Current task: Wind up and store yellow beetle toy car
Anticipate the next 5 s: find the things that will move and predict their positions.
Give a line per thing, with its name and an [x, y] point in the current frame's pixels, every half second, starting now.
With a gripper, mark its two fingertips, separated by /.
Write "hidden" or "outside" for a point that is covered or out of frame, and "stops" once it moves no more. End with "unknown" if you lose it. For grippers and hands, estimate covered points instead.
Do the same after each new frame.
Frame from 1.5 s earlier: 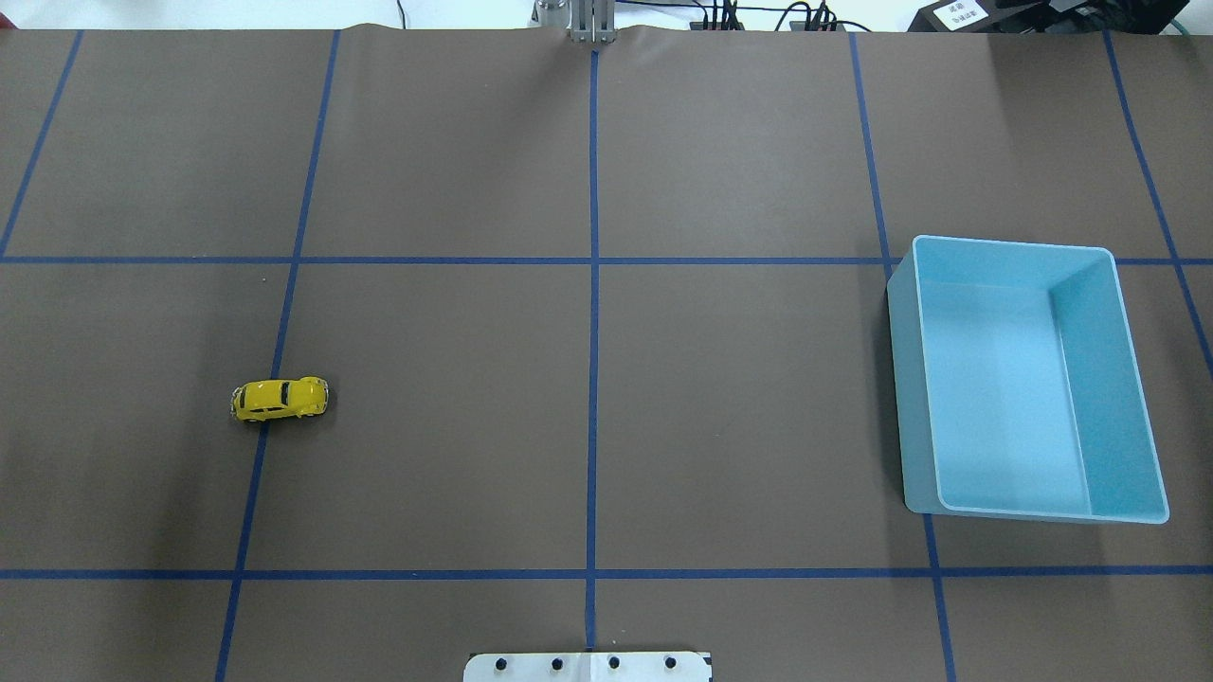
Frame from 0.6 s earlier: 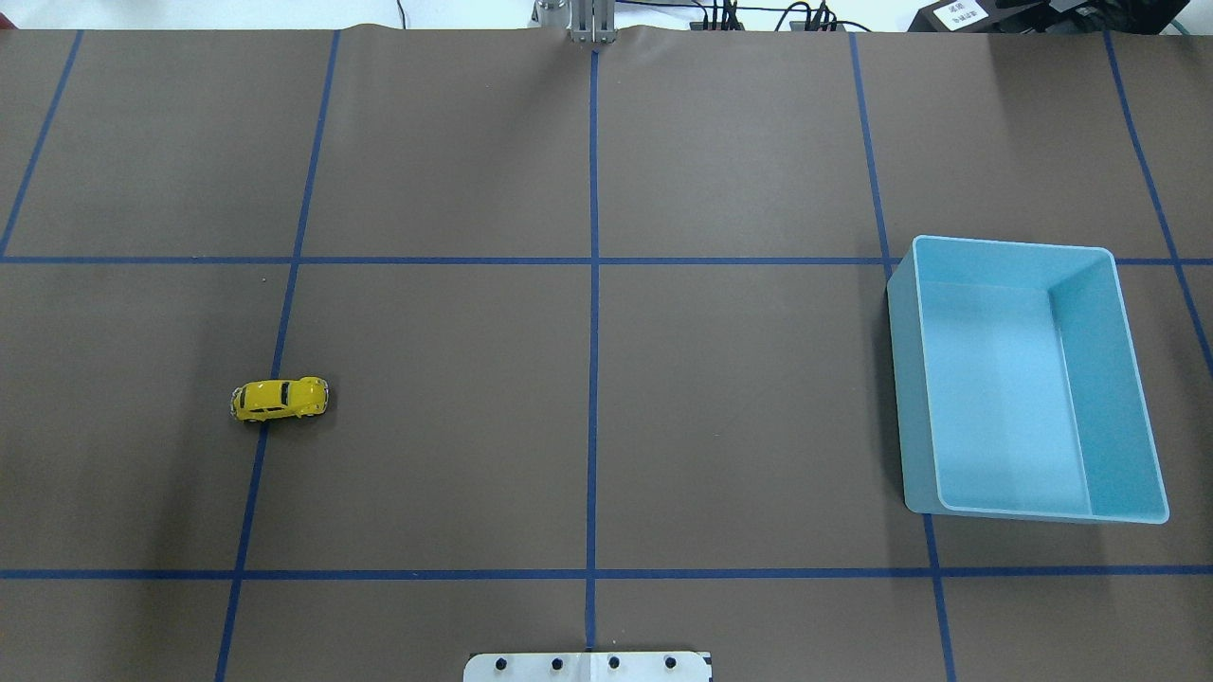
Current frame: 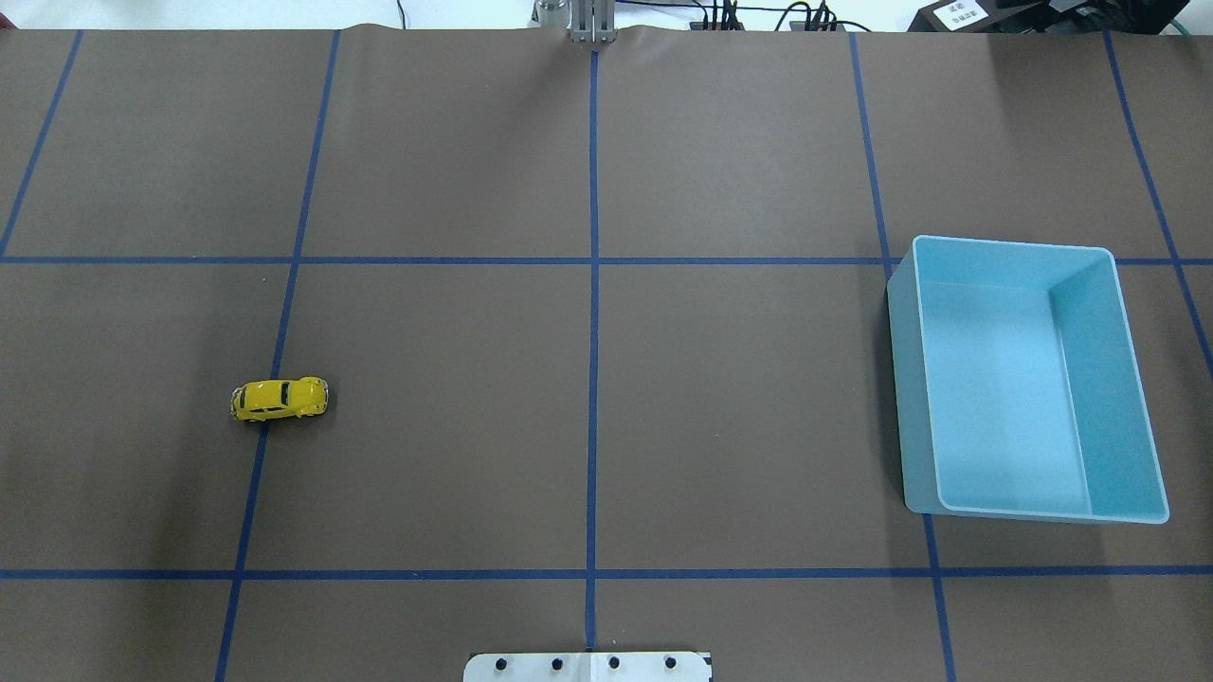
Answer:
robot's left gripper: outside outside outside outside outside outside/[50, 291] [143, 288]/[195, 332] [231, 354]/[273, 412] [240, 342]/[251, 415] [271, 349]/[267, 422] [276, 360]/[265, 431]

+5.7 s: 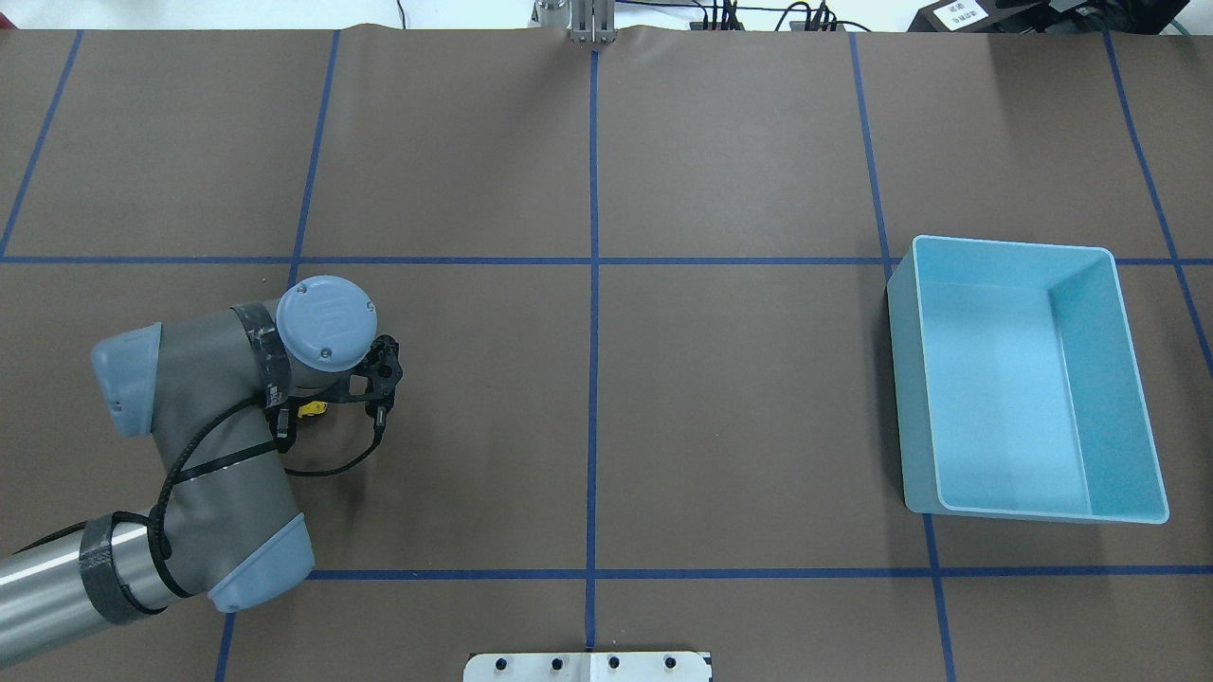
yellow beetle toy car: [281, 398] [281, 398] [278, 391] [272, 383] [263, 385] [269, 397] [280, 400] [272, 402] [264, 405] [241, 412] [222, 419]
robot's left gripper: [280, 360]/[270, 429] [285, 361]/[276, 426] [284, 376]/[279, 411] [273, 362]/[267, 395] [266, 367]/[258, 400] [278, 386]/[270, 418] [293, 384]/[282, 416] [292, 383]/[281, 414] [270, 388]/[259, 420] [248, 395]/[237, 427] [232, 401]/[221, 432]

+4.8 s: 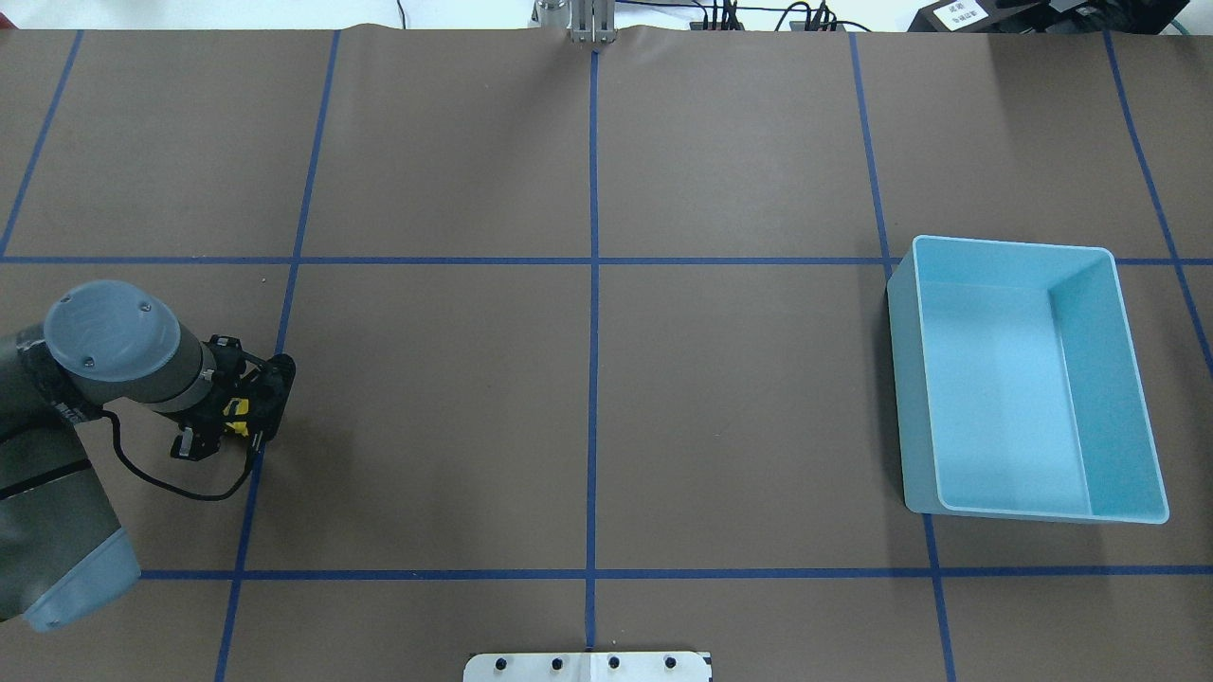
yellow beetle toy car: [225, 417] [216, 422] [207, 427] [197, 434] [187, 439] [178, 443] [177, 444] [198, 449] [393, 470] [667, 495] [809, 509]
robot's left gripper: [239, 399]/[227, 431] [224, 404]/[213, 436] [213, 411]/[201, 444] [207, 415]/[195, 447] [198, 421]/[185, 454] [186, 426]/[173, 458] [182, 427]/[169, 460] [178, 420]/[157, 471] [176, 407]/[147, 478] [165, 398]/[138, 469] [129, 368]/[108, 441]

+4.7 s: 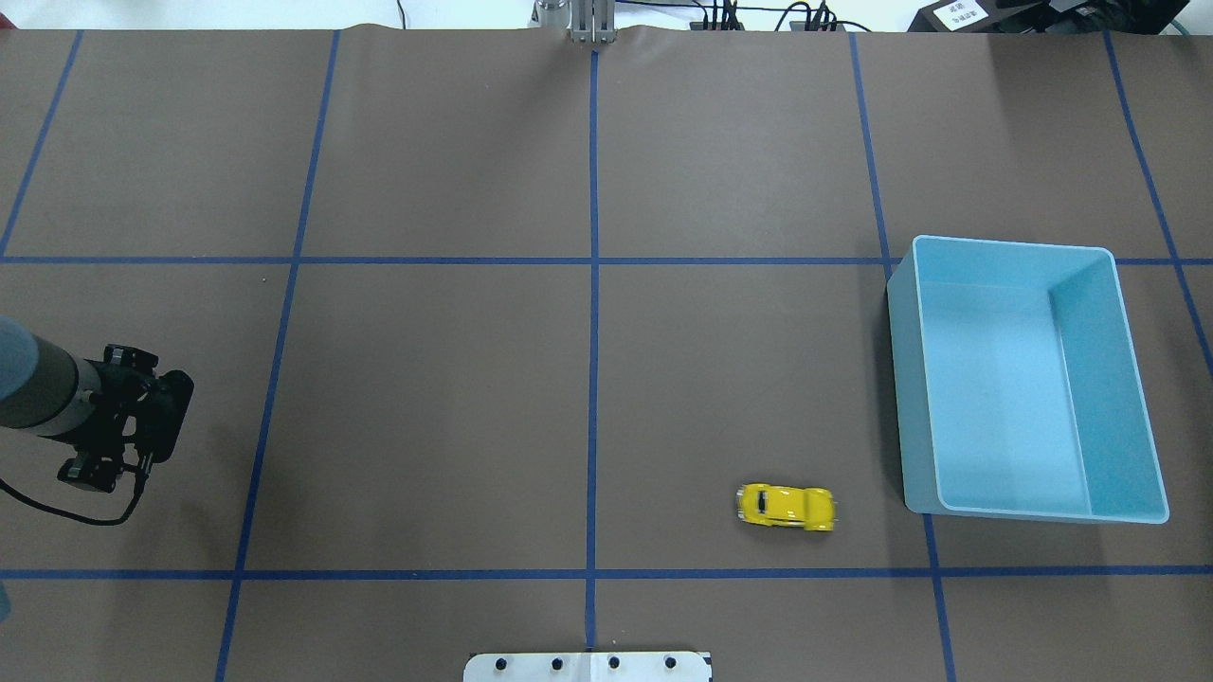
yellow beetle toy car: [787, 506] [824, 512] [859, 517] stops
robot's left gripper: [155, 392]/[129, 464] [105, 349]/[89, 423] [22, 316]/[26, 390] outside outside outside outside outside outside stops
robot's right gripper: outside outside outside outside outside outside [1072, 370]/[1098, 303] [950, 471]/[959, 391] [905, 528]/[898, 443] [888, 536]/[876, 456] [879, 544]/[866, 467]

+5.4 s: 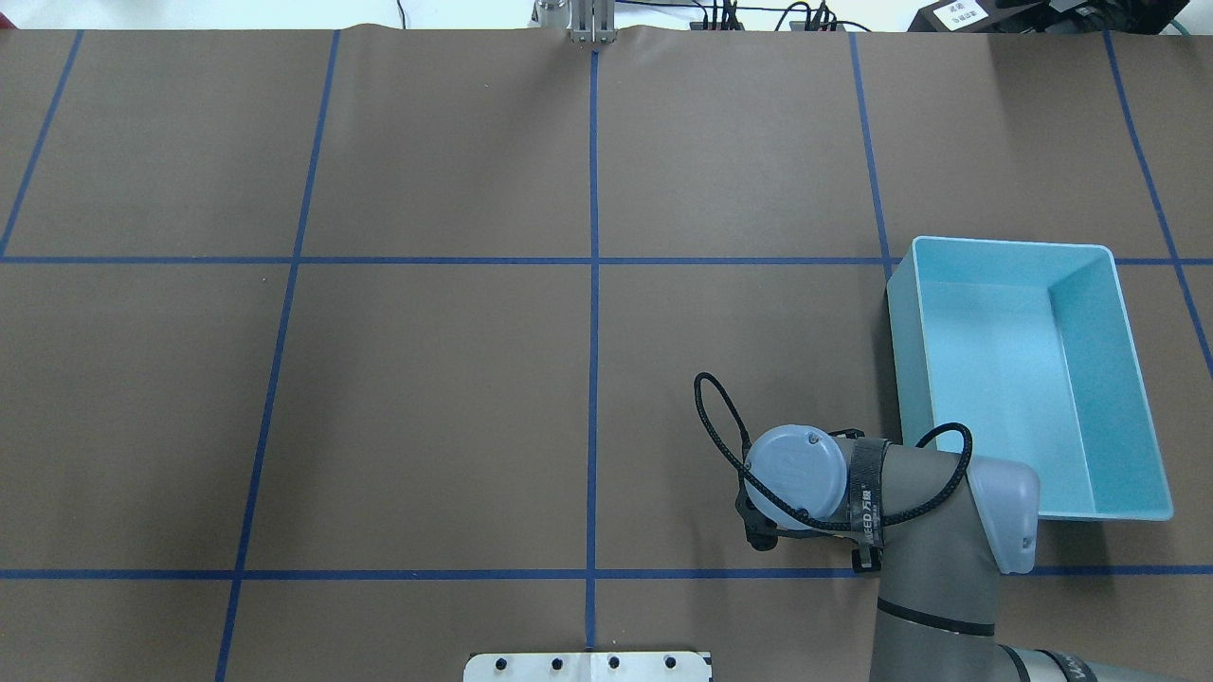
yellow beetle toy car: hidden hidden hidden hidden [959, 374] [1027, 367] [1030, 387] [1007, 454] [1005, 469] stops
robot's right gripper: [880, 548]/[864, 473] [881, 548]/[864, 481] [874, 533]/[866, 497] [887, 480]/[879, 442] [999, 382]/[983, 345] [1070, 378]/[1053, 343] [1056, 384]/[1040, 346] [1058, 385]/[1033, 318] [1187, 293]/[1190, 223] outside outside

